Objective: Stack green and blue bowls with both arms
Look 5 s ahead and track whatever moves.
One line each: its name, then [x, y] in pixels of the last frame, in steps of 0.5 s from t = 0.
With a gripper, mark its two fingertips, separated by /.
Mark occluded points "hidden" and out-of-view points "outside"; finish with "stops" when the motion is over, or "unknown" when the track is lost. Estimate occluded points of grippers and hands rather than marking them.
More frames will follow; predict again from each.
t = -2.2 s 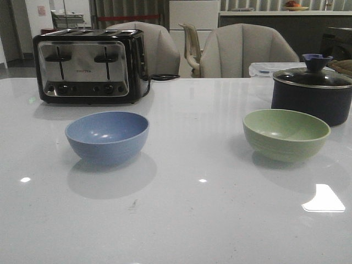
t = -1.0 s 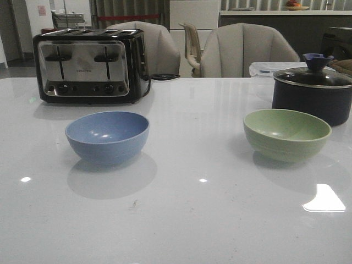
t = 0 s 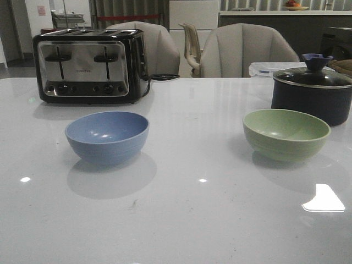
green bowl: [287, 135] [287, 135] [287, 135] [287, 135] [280, 128] [270, 116] [196, 147] [199, 158] stops
robot's left gripper: outside outside outside outside outside outside outside outside outside outside [4, 72]/[27, 75]
robot's right gripper: outside outside outside [313, 123]/[347, 126] [308, 135]/[321, 137] [289, 115]/[300, 116] [219, 142]/[229, 141] [217, 147]/[235, 144] [253, 60]/[275, 59] outside outside

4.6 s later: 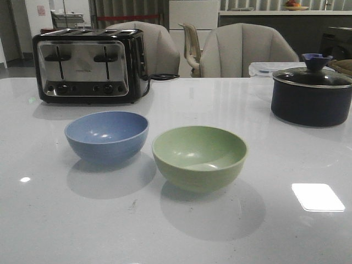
blue bowl: [107, 137] [107, 137] [107, 137] [106, 137] [105, 91] [153, 76] [198, 109] [198, 140] stops
robot's left gripper: outside [28, 85]/[48, 88] [69, 123]/[95, 127] [79, 135]/[86, 137] [73, 100]/[80, 101] [119, 50]/[126, 50] [167, 111]/[175, 112] [160, 121]/[188, 126] [110, 23]/[145, 24] outside outside

